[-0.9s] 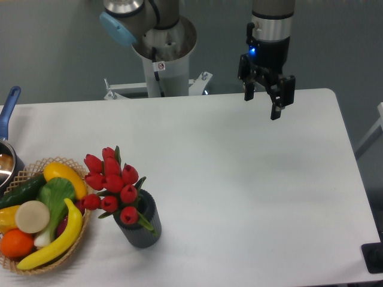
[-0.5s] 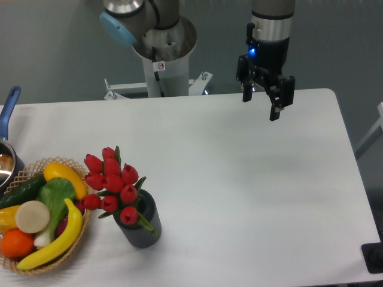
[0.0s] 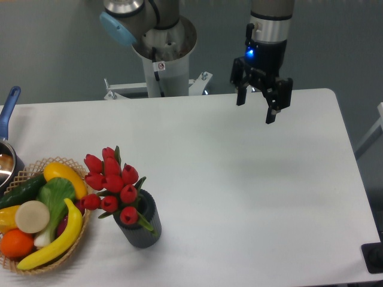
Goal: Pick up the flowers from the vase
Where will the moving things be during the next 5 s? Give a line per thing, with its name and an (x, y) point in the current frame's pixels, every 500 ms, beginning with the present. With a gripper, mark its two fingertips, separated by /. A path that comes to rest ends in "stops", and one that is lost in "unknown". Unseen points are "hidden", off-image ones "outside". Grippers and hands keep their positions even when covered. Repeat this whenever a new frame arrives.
red tulip bouquet: (118, 189) (118, 189) (118, 189) (118, 189) (118, 189) (118, 189) (117, 192) (115, 195) (114, 198) (114, 192) (115, 178)
gripper: (269, 120)/(243, 103) (243, 143)/(212, 128) (202, 172)/(174, 150) (172, 183)/(147, 155) (161, 198)/(137, 169) (153, 209)/(130, 178) (139, 215)/(119, 183) (137, 216)/(118, 184) (130, 211)/(121, 197) (129, 207)/(123, 196) (132, 194)/(123, 182)

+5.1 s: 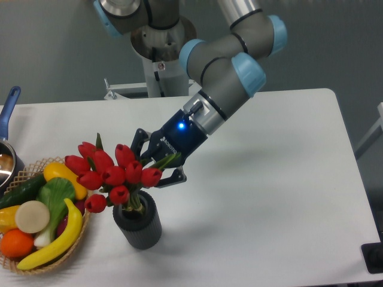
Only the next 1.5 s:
red tulip bouquet: (116, 176) (114, 163) (114, 151) (189, 139)
gripper: (133, 192)/(123, 181) (130, 182)/(118, 170) (128, 171)/(115, 158) (198, 160)/(183, 149)

